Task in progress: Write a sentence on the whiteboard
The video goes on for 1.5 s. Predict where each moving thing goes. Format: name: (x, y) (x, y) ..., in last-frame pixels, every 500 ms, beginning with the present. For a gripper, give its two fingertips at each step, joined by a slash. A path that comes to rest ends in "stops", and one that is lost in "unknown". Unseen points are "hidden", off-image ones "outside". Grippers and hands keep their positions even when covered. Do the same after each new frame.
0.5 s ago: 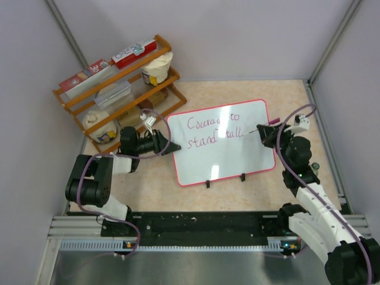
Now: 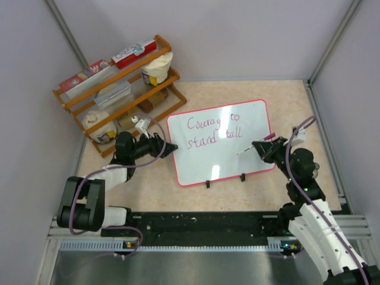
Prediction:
white marker with magenta cap: (256, 144) (249, 166) (244, 188) (249, 204)
robot's left gripper: (168, 143)/(177, 146) (157, 141)/(171, 143) (151, 143)/(166, 143) (151, 144)/(166, 143)
robot's right gripper: (255, 142)/(255, 142) (247, 165)/(247, 165) (241, 180)/(246, 185) (240, 166)/(251, 176)

